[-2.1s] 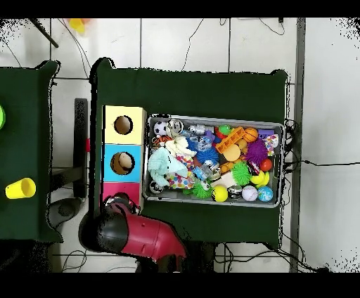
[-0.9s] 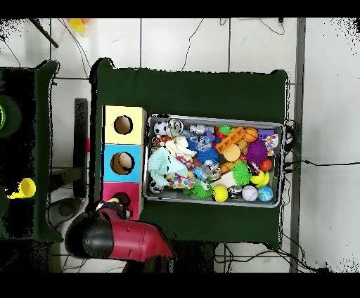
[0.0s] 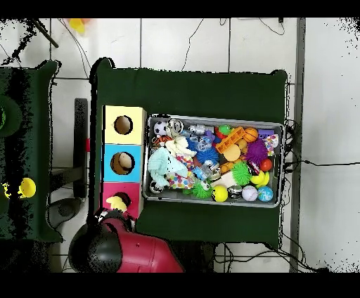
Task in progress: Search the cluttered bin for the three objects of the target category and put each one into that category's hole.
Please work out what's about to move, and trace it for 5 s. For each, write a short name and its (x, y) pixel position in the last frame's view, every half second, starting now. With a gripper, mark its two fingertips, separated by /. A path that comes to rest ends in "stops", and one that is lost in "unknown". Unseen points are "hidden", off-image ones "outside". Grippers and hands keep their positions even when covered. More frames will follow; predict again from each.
gripper: (119, 210)/(119, 210) (125, 211)/(125, 211) (120, 216)/(120, 216) (119, 216)/(119, 216) (124, 213)/(124, 213) (123, 214)/(123, 214) (118, 217)/(118, 217) (114, 218)/(114, 218) (119, 212)/(119, 212) (127, 208)/(127, 208) (126, 207)/(126, 207)

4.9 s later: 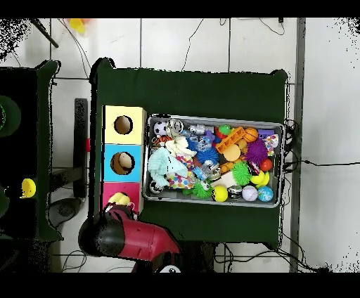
gripper: (126, 207)/(126, 207) (126, 207)/(126, 207) (124, 207)/(124, 207) (120, 206)/(120, 206) (120, 206)/(120, 206) (117, 205)/(117, 205) (115, 200)/(115, 200) (115, 195)/(115, 195) (127, 195)/(127, 195) (128, 198)/(128, 198) (121, 199)/(121, 199)

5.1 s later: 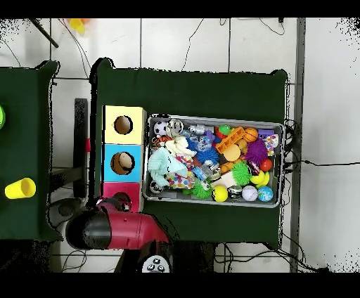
gripper: (119, 199)/(119, 199) (122, 202)/(122, 202) (164, 191)/(164, 191) (191, 186)/(191, 186) (183, 183)/(186, 184) (172, 180)/(184, 180) (172, 164)/(183, 165) (170, 151)/(181, 151) (166, 150)/(177, 149) (162, 158)/(173, 156) (164, 164)/(175, 162)

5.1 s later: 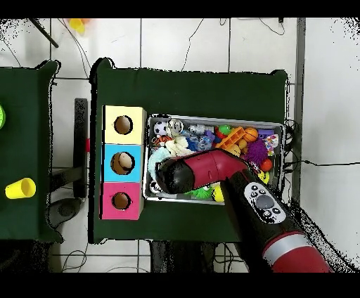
gripper: (166, 166)/(177, 164) (166, 168)/(176, 166) (159, 170)/(170, 168) (154, 158)/(164, 156) (153, 141)/(165, 139) (157, 134)/(169, 133) (160, 142)/(171, 142) (158, 149)/(169, 148) (155, 150)/(165, 149) stops

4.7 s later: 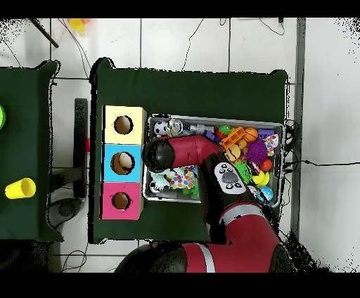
light blue towel: (165, 166) (165, 166) (165, 165) (163, 164) (161, 162) (161, 162) (160, 160) (159, 152) (160, 151) (167, 153) (174, 158)
gripper: (155, 149)/(165, 148) (155, 148)/(165, 147) (155, 147)/(165, 147) (157, 146)/(162, 146) (159, 145)/(159, 145) (159, 145)/(159, 145) (158, 141)/(158, 141) (159, 131)/(159, 131) (161, 131)/(161, 131) (173, 136)/(173, 136) (188, 151)/(188, 151)

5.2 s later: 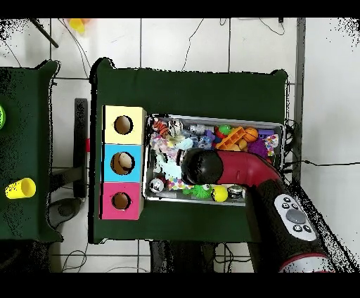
gripper: (191, 157)/(191, 157) (190, 163)/(191, 164) (186, 164)/(197, 165) (181, 163)/(193, 163) (175, 155)/(187, 155) (170, 141)/(181, 141) (163, 137)/(175, 137) (157, 135)/(168, 135) (155, 131)/(166, 131) (155, 126)/(165, 126) (161, 121)/(161, 121)

